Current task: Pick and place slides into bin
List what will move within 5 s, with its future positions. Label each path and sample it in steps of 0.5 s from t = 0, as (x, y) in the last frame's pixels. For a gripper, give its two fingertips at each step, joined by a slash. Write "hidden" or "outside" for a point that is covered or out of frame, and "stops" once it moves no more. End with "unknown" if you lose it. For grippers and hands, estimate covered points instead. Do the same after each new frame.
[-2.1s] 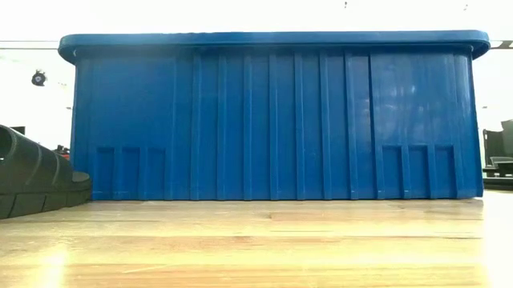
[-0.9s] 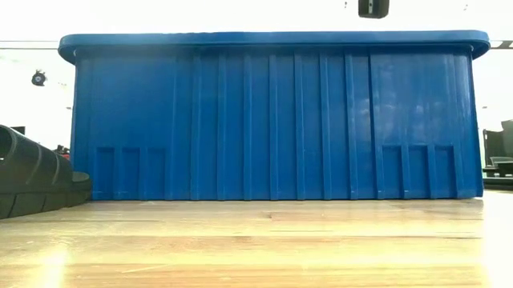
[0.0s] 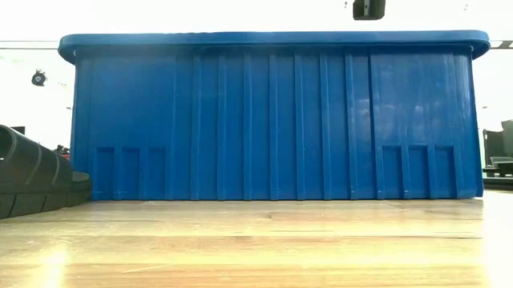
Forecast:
left gripper: outside outside outside outside outside outside (192, 88)/(212, 84) (204, 118)/(224, 114) (210, 135)/(230, 131) (216, 152)/(236, 148) (212, 152)/(241, 148)

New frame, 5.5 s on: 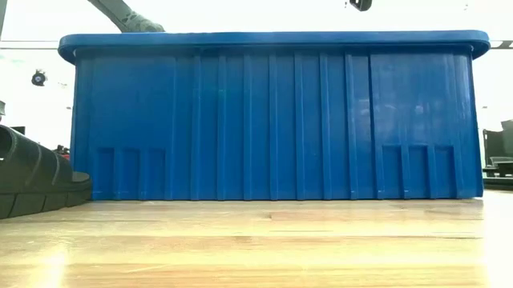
left gripper: (204, 152)/(248, 148) (198, 139)/(242, 135) (187, 119)/(230, 115) (170, 92)/(212, 88) (153, 66)/(194, 62) outside outside outside outside outside outside

